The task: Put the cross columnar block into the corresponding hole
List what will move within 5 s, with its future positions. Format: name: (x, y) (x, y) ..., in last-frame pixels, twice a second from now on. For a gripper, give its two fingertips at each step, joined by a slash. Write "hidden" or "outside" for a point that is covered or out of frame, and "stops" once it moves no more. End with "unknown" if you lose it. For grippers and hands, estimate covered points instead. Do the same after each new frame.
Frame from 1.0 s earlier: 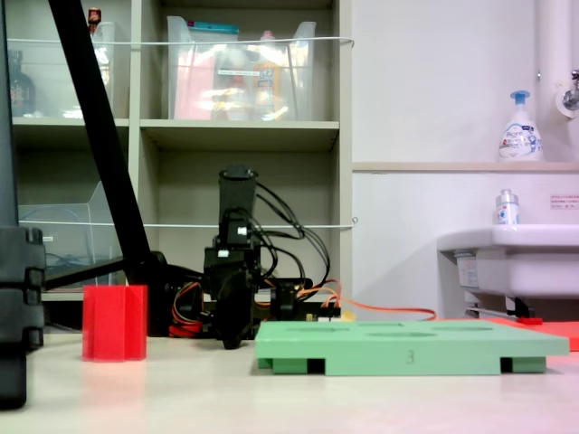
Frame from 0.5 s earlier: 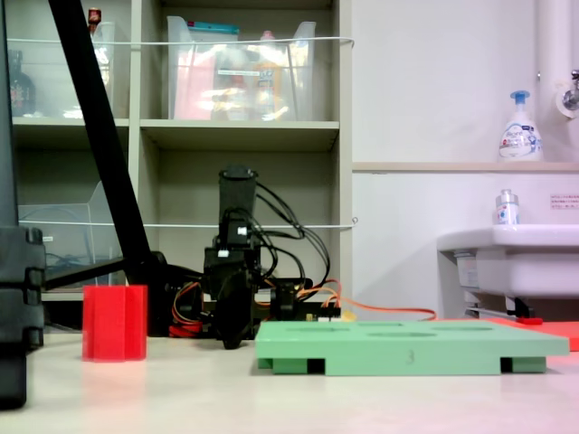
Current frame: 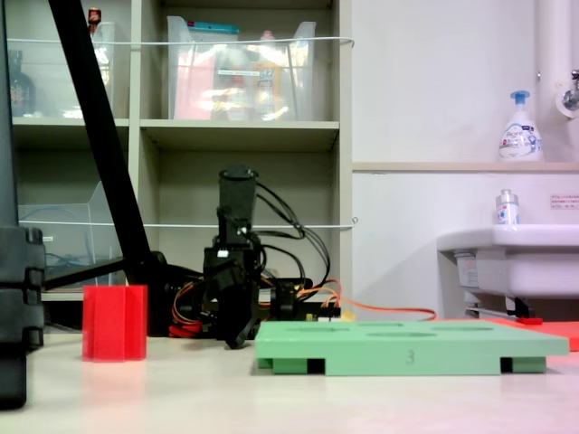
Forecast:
red cross-shaped block: (115, 323) (115, 323) (115, 323) (115, 323) (115, 323) (114, 322) (137, 311) (197, 288) (257, 266) (308, 268) (323, 290)
black robot gripper: (230, 344)/(237, 346) (176, 274)/(241, 282) (126, 248)/(206, 278) (80, 237)/(174, 283) (57, 275)/(156, 317) (57, 295)/(151, 324) (97, 295)/(174, 309) (161, 272)/(233, 286) (225, 249)/(292, 263) (275, 252)/(347, 261) (291, 274)/(363, 282)

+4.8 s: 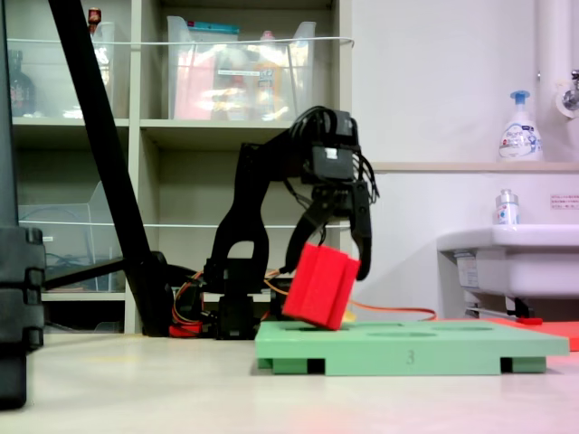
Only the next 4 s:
red cross-shaped block: (321, 287) (327, 295) (322, 305) (318, 316) (317, 320) stops
black robot gripper: (288, 269)/(361, 278) (296, 281)/(366, 288) (286, 278)/(366, 297) (275, 275)/(366, 307) (263, 203)/(362, 238) (228, 66)/(278, 106) (204, 166)/(232, 209) (215, 257)/(232, 285) (235, 330)/(238, 338)

